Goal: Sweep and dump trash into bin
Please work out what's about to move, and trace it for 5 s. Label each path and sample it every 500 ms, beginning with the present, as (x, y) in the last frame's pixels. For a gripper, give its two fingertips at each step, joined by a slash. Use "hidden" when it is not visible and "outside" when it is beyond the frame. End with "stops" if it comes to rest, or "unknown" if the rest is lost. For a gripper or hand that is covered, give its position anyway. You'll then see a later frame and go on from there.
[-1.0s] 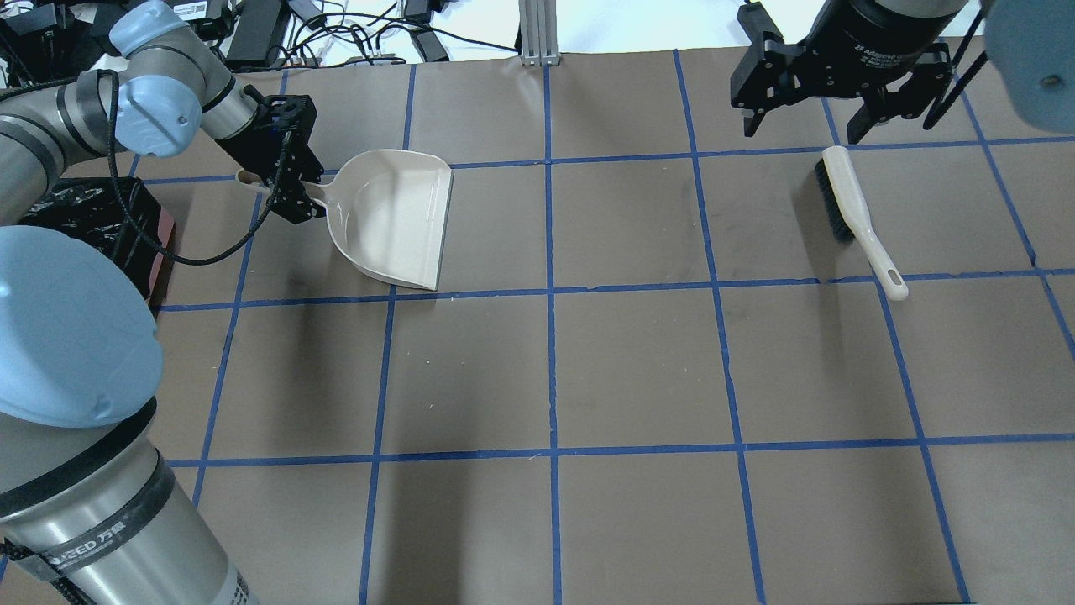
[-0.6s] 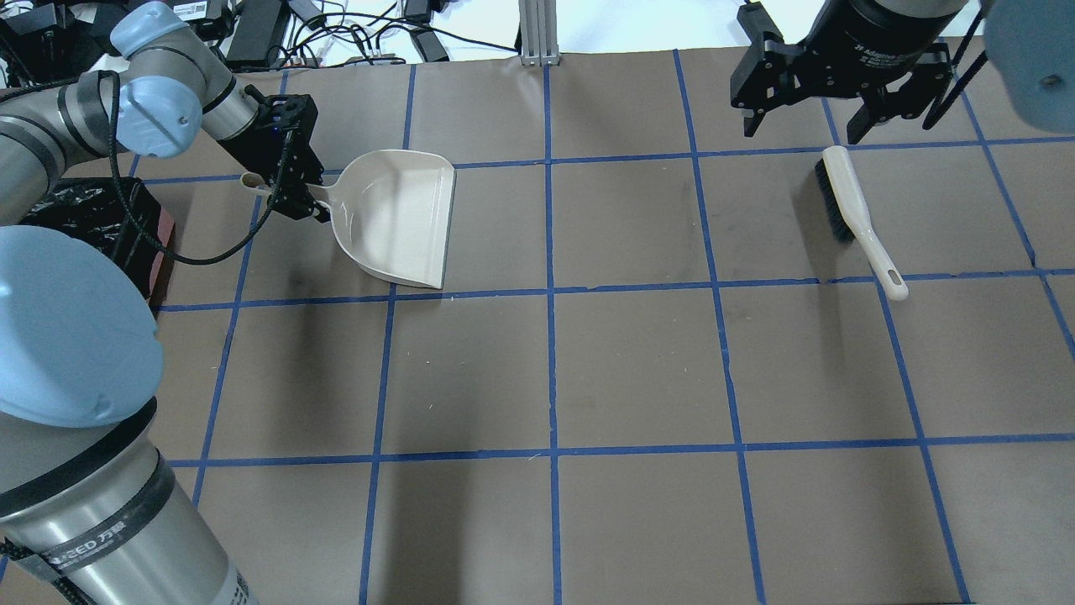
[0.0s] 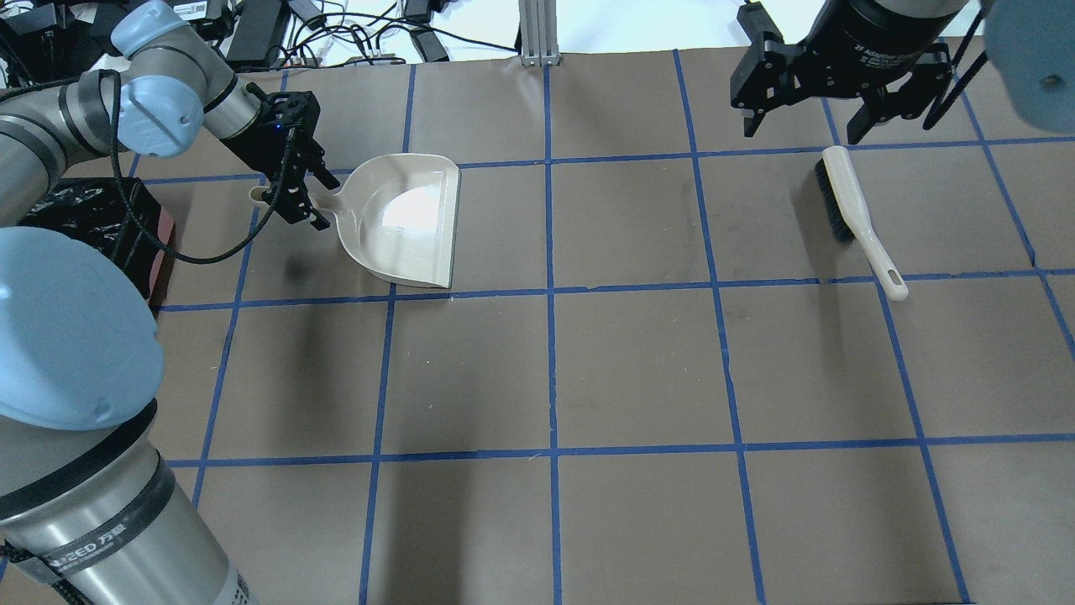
robot's left gripper: (337, 193)/(329, 228) (318, 163)/(309, 207) (284, 139)/(285, 184) (267, 131)/(292, 167) (249, 126)/(303, 152) (213, 137)/(290, 148) (222, 164)/(306, 174) (230, 160)/(317, 167) stops

